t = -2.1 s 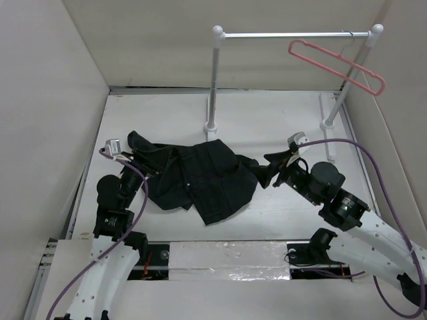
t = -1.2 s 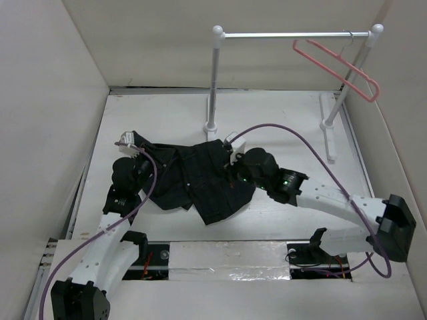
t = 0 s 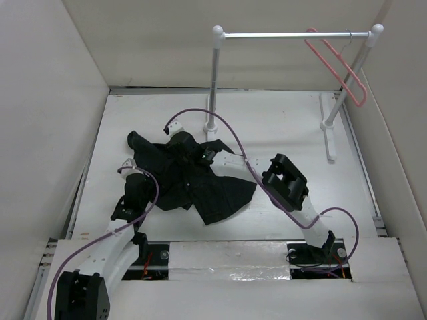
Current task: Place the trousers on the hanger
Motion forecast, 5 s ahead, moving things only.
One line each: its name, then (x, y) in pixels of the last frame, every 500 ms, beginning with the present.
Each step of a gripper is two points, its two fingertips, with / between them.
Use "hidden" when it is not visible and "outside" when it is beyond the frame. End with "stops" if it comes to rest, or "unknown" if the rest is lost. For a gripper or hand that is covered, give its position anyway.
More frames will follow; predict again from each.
black trousers: (197, 175) (199, 176) (219, 165) (242, 170) (247, 171) (247, 171) (247, 171) (247, 171) (250, 167) (255, 168) (257, 169)
robot's left gripper: (157, 183)/(164, 177) (162, 179)/(162, 179) (166, 159)/(166, 159) (174, 157)/(174, 156) (159, 150)/(164, 146) (140, 156)/(143, 152) (133, 161)/(137, 156) (138, 165)/(144, 158) (152, 173)/(160, 165) (168, 168)/(168, 168) (152, 168)/(152, 168)
robot's right gripper: (180, 152)/(187, 147) (209, 146)/(209, 146) (304, 136)/(304, 136) (323, 123)/(338, 134) (219, 176)/(219, 176) (161, 190)/(171, 174) (164, 185)/(172, 171) (175, 178)/(175, 178) (224, 116)/(224, 116) (242, 122)/(242, 122) (252, 128)/(252, 128)

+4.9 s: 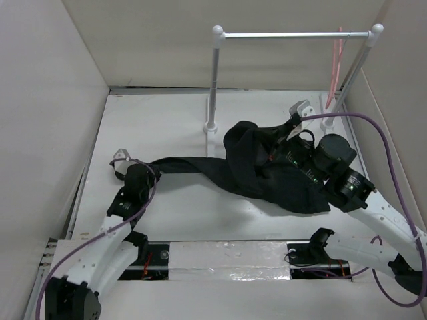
black trousers: (262, 169) (242, 167) (234, 176) (234, 176) (234, 176) (234, 176) (233, 176) (231, 174) (227, 173) stops
robot's left gripper: (154, 166)/(154, 166) (155, 177)/(155, 177) (159, 181)/(159, 181) (152, 160)/(156, 157) (178, 159)/(186, 156) (176, 160)/(185, 158) (176, 160)/(176, 160) (131, 118)/(131, 118) (115, 101)/(115, 101) (86, 126)/(96, 118) (147, 126)/(151, 125)
robot's right gripper: (253, 129)/(253, 129) (188, 102)/(188, 101) (196, 119)/(203, 116) (229, 166)/(229, 166) (246, 161)/(250, 159) (243, 165)/(247, 163) (242, 166)/(246, 164) (243, 166)/(247, 163) (244, 165)/(248, 162) (244, 165)/(249, 162) (245, 165)/(246, 164)

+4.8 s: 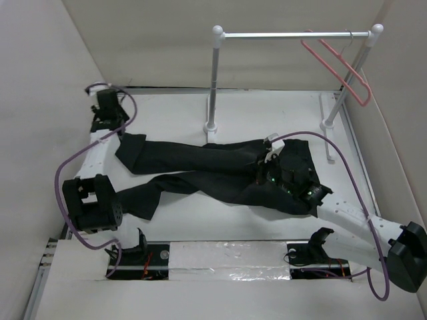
black trousers: (225, 175) (225, 175) (224, 175) (222, 175) (216, 175) (215, 175) (215, 175) (215, 177) (214, 180) stops
robot's left gripper: (114, 119)/(119, 116) (141, 143)/(147, 142) (139, 138)/(139, 138) (96, 148)/(96, 148) (91, 161)/(100, 148) (172, 132)/(172, 132) (148, 139)/(148, 139) (147, 149)/(148, 149) (148, 152)/(149, 151) (150, 156)/(152, 155) (149, 156)/(151, 154)
robot's right gripper: (246, 164)/(246, 164) (244, 164)/(249, 162) (243, 166)/(248, 163) (243, 165)/(248, 162) (246, 163)/(249, 161) (224, 180)/(227, 177) (170, 192)/(179, 181) (160, 190)/(160, 190) (179, 233)/(179, 230) (176, 192)/(178, 189) (176, 197)/(180, 189)

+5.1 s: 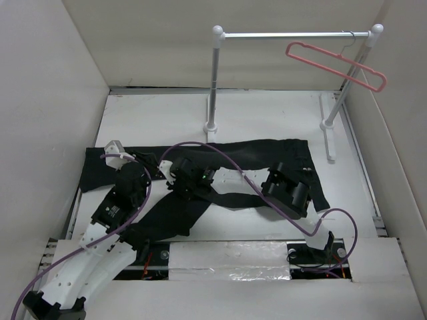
black trousers: (213, 181) (223, 171) (223, 176) (223, 179) (223, 179) (223, 179) (223, 179) (223, 179) (217, 175) (215, 175) (213, 176)
robot's left gripper: (150, 156)/(152, 154) (157, 154)/(160, 151) (166, 161)/(170, 159) (209, 167)/(212, 167) (226, 168)/(230, 169) (218, 163)/(223, 163) (220, 162)/(225, 162) (219, 160)/(219, 160) (154, 143)/(154, 143) (83, 157)/(83, 157) (71, 165)/(71, 165)
robot's right gripper: (180, 192)/(180, 192) (202, 150)/(202, 150) (218, 239)/(222, 231) (239, 189)/(239, 189) (256, 186)/(256, 186) (264, 182)/(269, 180) (258, 187)/(264, 185) (258, 186)/(268, 183) (274, 172)/(290, 176) (303, 164)/(320, 177) (307, 162)/(311, 167)

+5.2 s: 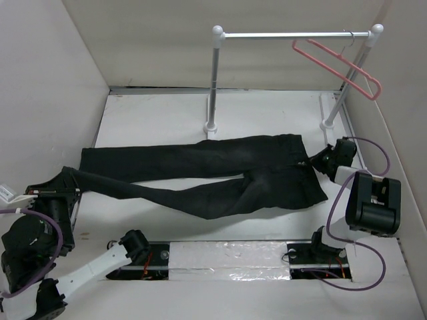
black trousers: (211, 175) (209, 175) (208, 175) (204, 170) (204, 170) (208, 171) (213, 172) (225, 176) (228, 175) (220, 165) (218, 164)
robot's left gripper: (67, 167)/(67, 167) (63, 169)/(63, 169) (57, 167)/(57, 167) (55, 167)/(55, 167) (74, 164)/(74, 164) (80, 160)/(80, 160) (80, 160)/(80, 160) (91, 161)/(91, 161) (123, 152)/(123, 152) (87, 165)/(87, 165) (86, 158)/(86, 158)
robot's right gripper: (308, 159)/(308, 159) (304, 149)/(305, 150) (299, 164)/(313, 176) (289, 154)/(300, 166) (314, 164)/(317, 167) (309, 177)/(316, 186) (341, 170)/(341, 170) (360, 177)/(360, 177) (355, 156)/(355, 156) (350, 147)/(350, 147) (344, 134)/(344, 134)

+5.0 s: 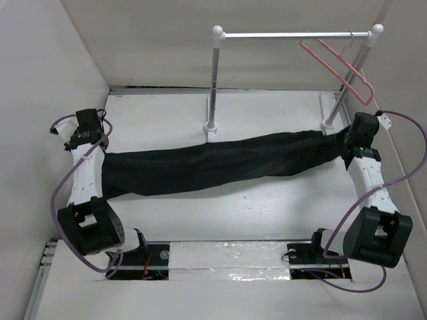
black trousers: (218, 164) (215, 158) stops
robot's left gripper: (86, 158)/(86, 158) (93, 150)/(93, 150) (90, 155)/(101, 144) (86, 152)/(91, 143) (111, 185)/(115, 176) (113, 182)/(116, 175) (107, 161)/(107, 161) (93, 177)/(101, 162) (175, 141)/(181, 137) (199, 149)/(206, 146) (186, 161)/(192, 158)
robot's right gripper: (344, 134)/(344, 134) (332, 121)/(333, 122) (321, 110)/(337, 124) (305, 131)/(320, 144) (287, 148)/(289, 149) (265, 161)/(269, 161) (256, 165)/(260, 165) (260, 161)/(273, 160) (289, 153)/(303, 163) (302, 154)/(309, 164) (305, 163)/(305, 163)

